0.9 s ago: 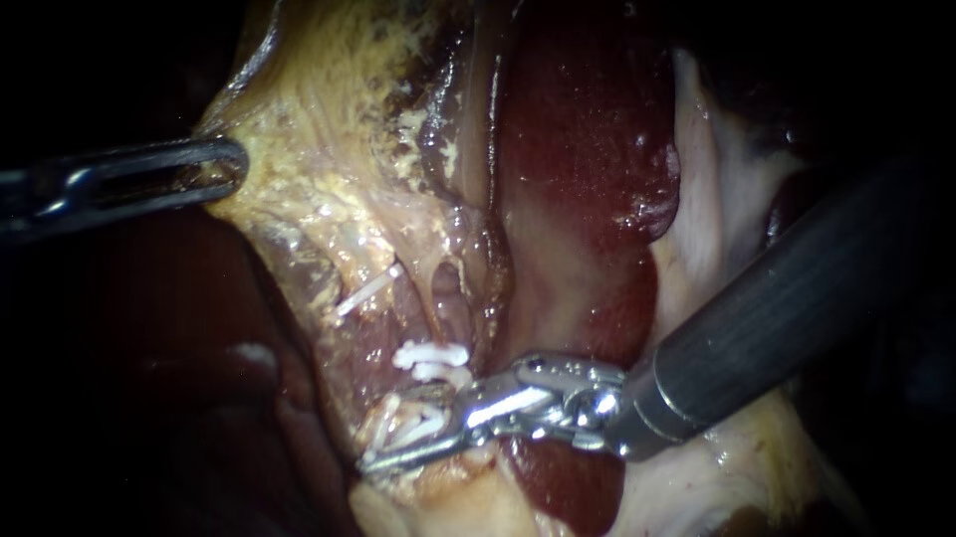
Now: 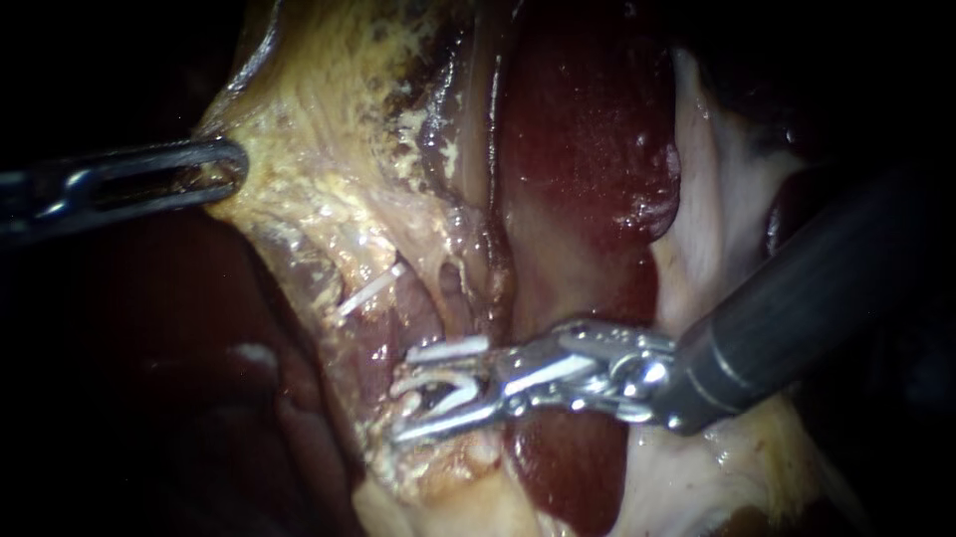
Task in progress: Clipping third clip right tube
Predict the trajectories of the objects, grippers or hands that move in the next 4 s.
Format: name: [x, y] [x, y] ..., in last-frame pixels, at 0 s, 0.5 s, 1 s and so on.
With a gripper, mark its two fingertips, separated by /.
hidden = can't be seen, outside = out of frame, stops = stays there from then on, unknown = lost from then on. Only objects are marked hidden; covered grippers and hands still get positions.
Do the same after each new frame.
white surgical clip: [438, 397] [471, 348] [500, 301] [448, 325] [446, 333] [444, 342] [441, 330] [443, 321] [444, 316]
right gripper: [397, 373]/[391, 436] [430, 313]/[424, 392] [462, 267]/[453, 336] [414, 291]/[400, 362] [403, 305]/[397, 368] [391, 319]/[393, 374] [388, 307]/[388, 358] [392, 311]/[392, 337] [394, 313]/[394, 324]

